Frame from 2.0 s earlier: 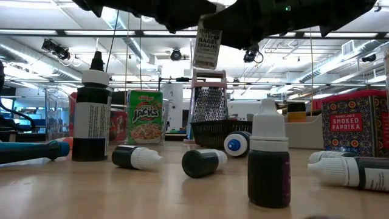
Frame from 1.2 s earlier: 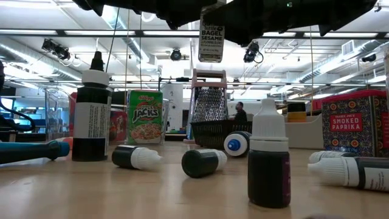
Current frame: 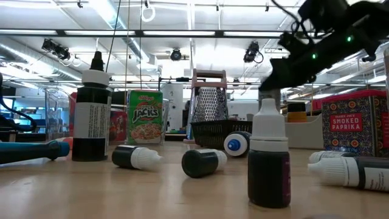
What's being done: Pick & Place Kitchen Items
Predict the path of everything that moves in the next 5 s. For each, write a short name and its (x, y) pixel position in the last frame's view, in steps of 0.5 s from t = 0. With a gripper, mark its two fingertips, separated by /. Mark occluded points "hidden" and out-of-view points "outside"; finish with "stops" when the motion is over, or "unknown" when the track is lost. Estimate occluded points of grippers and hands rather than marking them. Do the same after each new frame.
bagel sesame seasoning jar: (269, 102) (269, 119) hidden hidden hidden hidden hidden hidden hidden hidden hidden
red smoked paprika tin: (357, 126) (357, 126) (357, 126) (357, 126) (357, 126) (357, 126) (357, 126) (357, 126) (357, 126) (358, 126) (348, 115)
robot's right gripper: (259, 89)/(267, 89) (256, 107)/(263, 107) (251, 105)/(259, 104) (243, 49)/(241, 59) outside/(264, 27) (305, 20)/(291, 52) (333, 31)/(342, 66) (339, 44)/(350, 78) (340, 90)/(353, 108) (336, 110)/(347, 122) (332, 115)/(339, 123)

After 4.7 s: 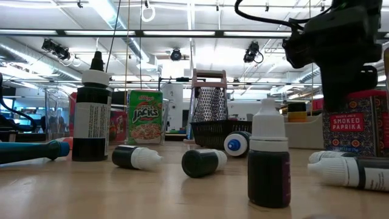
red smoked paprika tin: (358, 126) (341, 109) (324, 91) (308, 80) (300, 100) (296, 116) (293, 122) (291, 125) (289, 128) stops
robot's right gripper: (328, 113)/(340, 124) (327, 116)/(334, 123) (300, 85)/(306, 96) (289, 61)/(293, 65) (282, 92)/(285, 91) (281, 114)/(282, 110) (272, 115)/(272, 111) (269, 103)/(271, 100) (271, 69)/(272, 76) (299, 28)/(284, 46) outside

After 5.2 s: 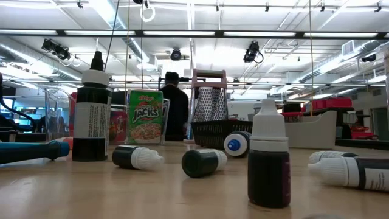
tan seasoning jar with dark label: (388, 105) (388, 105) (388, 105) (388, 105) (388, 105) (388, 105) (388, 105) (388, 104) (387, 104) (342, 93) (297, 75)
robot's right gripper: outside outside outside outside outside outside/(347, 63) outside/(357, 57) outside/(377, 71) outside/(362, 81) (330, 68)/(301, 74) (276, 48)/(288, 49)

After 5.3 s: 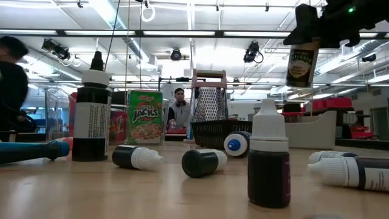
tan seasoning jar with dark label: (302, 60) (303, 78) (314, 95) (321, 103) (317, 119) (316, 122) stops
yellow spice jar with black lid: (292, 123) (292, 123) (281, 123) (286, 123) stops
robot's right gripper: (284, 42)/(300, 45) (285, 60)/(301, 64) (300, 80)/(316, 84) (303, 89)/(319, 92) (296, 104)/(314, 105) (297, 110)/(317, 111) (281, 93)/(299, 93) (258, 25)/(263, 37) outside/(266, 12) (263, 2)/(265, 13) (261, 7)/(262, 19)

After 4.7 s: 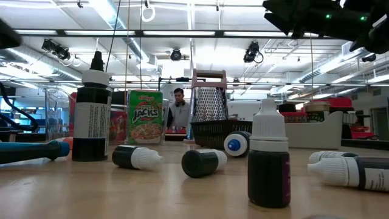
brown packet: hidden hidden hidden (80, 29) (144, 58) (177, 61) (187, 58) (190, 55) (193, 53) stops
robot's left gripper: outside outside outside (49, 22)/(49, 22) (153, 51)/(153, 51) (184, 51)/(184, 51) (191, 44)/(191, 44) (192, 43)/(192, 43) (191, 44)/(191, 44) (186, 49)/(186, 48) (187, 48)/(187, 48)
robot's right gripper: (262, 4)/(264, 15) (261, 6)/(262, 19) (262, 5)/(263, 18) (251, 2)/(250, 17) (207, 14)/(208, 24) (189, 33)/(189, 40) (189, 30)/(189, 37) (189, 30)/(189, 33) (189, 30)/(189, 32) (189, 26)/(189, 28) (189, 23)/(189, 25)

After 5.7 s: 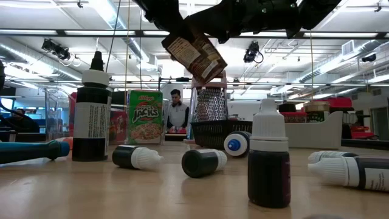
brown packet: (194, 52) (196, 52) (204, 53) (244, 58) (283, 63) (294, 80) (304, 97) (312, 111) (312, 113) stops
robot's left gripper: (192, 43)/(192, 43) (193, 41)/(193, 41) (193, 42)/(193, 42) (190, 42)/(192, 42) (185, 41)/(189, 41) (185, 42)/(189, 41) (186, 41)/(189, 41) (186, 41)/(189, 41) (186, 41)/(189, 41) (189, 30)/(191, 28) outside
robot's right gripper: (190, 19)/(188, 24) (189, 25)/(189, 26) (189, 28)/(189, 28) (199, 42)/(199, 42) (266, 48)/(266, 48) (290, 73)/(290, 73) (296, 85)/(296, 85) (300, 97)/(301, 97) (278, 83)/(286, 82) (254, 38)/(254, 47) (257, 10)/(242, 25)

